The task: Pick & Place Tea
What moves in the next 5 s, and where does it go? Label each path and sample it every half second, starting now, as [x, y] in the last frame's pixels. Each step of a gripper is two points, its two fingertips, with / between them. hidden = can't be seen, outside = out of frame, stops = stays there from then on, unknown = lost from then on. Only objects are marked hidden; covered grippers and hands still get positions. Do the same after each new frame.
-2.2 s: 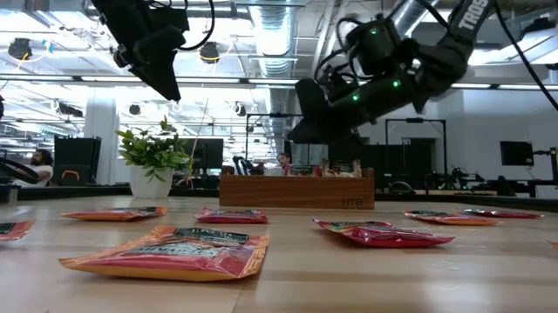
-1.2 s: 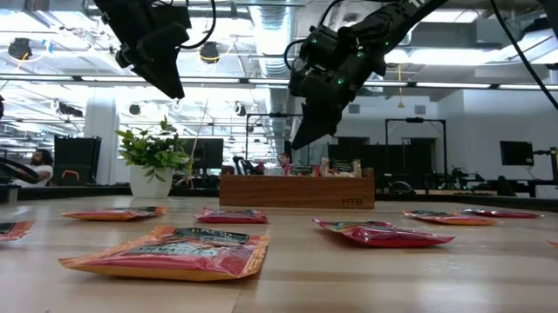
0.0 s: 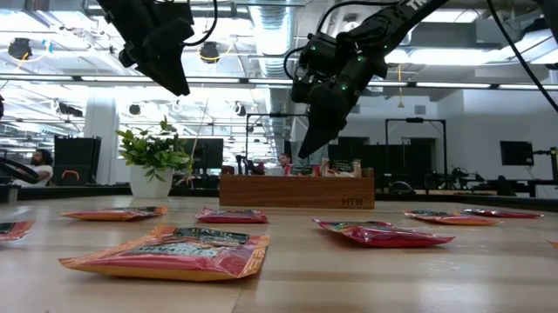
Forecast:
robot's right gripper: [299, 157]/[299, 157] [300, 157]/[300, 157] [300, 158]/[300, 158] [299, 156]/[301, 158] [295, 164]/[297, 166] [293, 163]/[295, 164] [294, 164]/[294, 164] [289, 161]/[289, 161] [288, 153]/[288, 153] stops

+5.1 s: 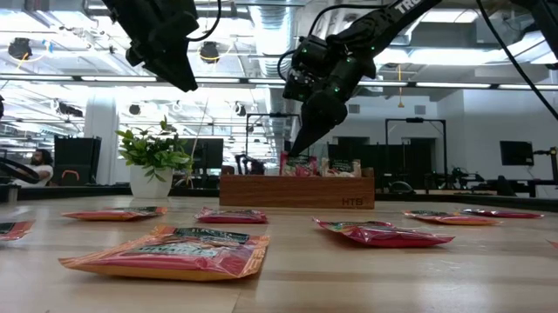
robot's right gripper: [291, 154]/[290, 154] [290, 154]/[289, 154] [308, 128]/[308, 129] [442, 162]/[439, 166] [488, 196]/[485, 198] [473, 189]/[471, 191] [480, 204]/[477, 205] [479, 205]/[475, 205] [479, 205]/[476, 205] [480, 205]/[476, 205] [481, 219]/[478, 219]

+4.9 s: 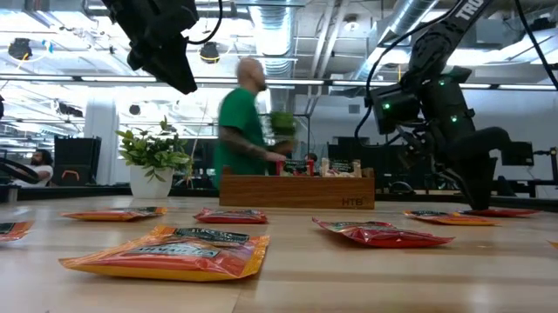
red tea packet: [498, 212] [480, 211] [477, 204] [475, 178] [416, 120] [327, 111] [296, 136] [297, 156] [294, 159] [293, 162] [297, 170]
robot's left gripper: [189, 92]/[195, 90] [189, 92]/[195, 90] [189, 92]/[195, 90] [189, 92]/[195, 90] [189, 93]/[194, 90] [179, 99]/[183, 97] [152, 101]/[156, 102] [151, 96]/[156, 92] [147, 100]/[152, 97] stops
robot's right gripper: [486, 221]/[482, 221] [470, 216]/[469, 216] [474, 204]/[474, 204] [474, 156]/[474, 156] [420, 97]/[420, 97] [333, 91]/[333, 91] [295, 118]/[295, 118] [299, 138]/[299, 138] [295, 141]/[295, 141] [296, 144]/[296, 144] [300, 151]/[300, 151]

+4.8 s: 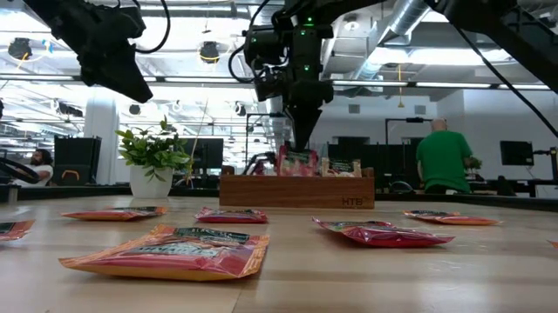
red tea packet: [296, 169] [299, 173] [303, 177] stops
robot's right gripper: [299, 151]/[299, 151] [298, 151]/[298, 151] [302, 161]/[302, 161] [306, 161]/[306, 161] [306, 162]/[306, 162] [305, 161]/[305, 161] [310, 148]/[309, 149] [339, 75]/[336, 81] [519, 80]/[507, 87] outside outside

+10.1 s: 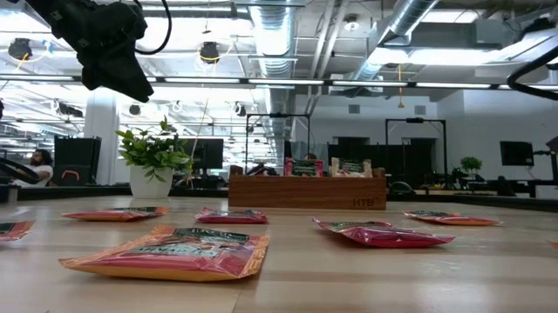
robot's left gripper: [149, 99]/[152, 93] [149, 99]/[152, 93] [149, 99]/[153, 93] [151, 97]/[154, 91] [151, 97]/[154, 91] [150, 98]/[154, 91] [150, 98]/[154, 92] [159, 105]/[163, 100] [161, 110]/[166, 105] [149, 97]/[154, 90] [133, 87]/[137, 79]
robot's right gripper: outside outside outside outside outside outside outside outside [407, 109]/[407, 109] [312, 112]/[312, 112] [299, 156]/[299, 156]

